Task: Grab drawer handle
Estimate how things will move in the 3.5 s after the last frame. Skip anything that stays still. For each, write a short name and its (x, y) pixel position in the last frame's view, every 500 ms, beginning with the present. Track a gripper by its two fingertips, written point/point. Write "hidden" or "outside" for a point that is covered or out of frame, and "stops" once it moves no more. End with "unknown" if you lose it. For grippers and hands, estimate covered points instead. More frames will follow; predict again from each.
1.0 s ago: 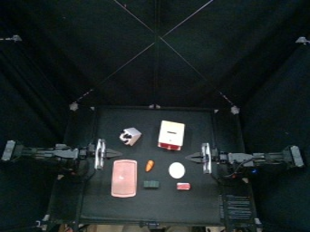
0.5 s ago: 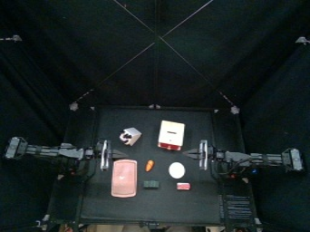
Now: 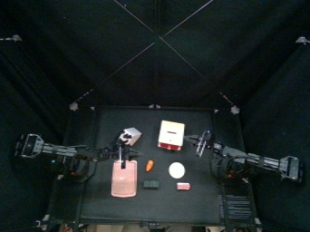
robot's left gripper: (141, 155)/(141, 157) (155, 152)/(158, 159) (164, 149)/(169, 153) (165, 147)/(171, 149) (166, 148)/(172, 150) (166, 147)/(172, 148) (167, 146)/(173, 147) (168, 146)/(174, 147)
robot's right gripper: (186, 138)/(186, 138) (185, 134)/(185, 134) (183, 132)/(183, 132) (179, 130)/(179, 130) stops

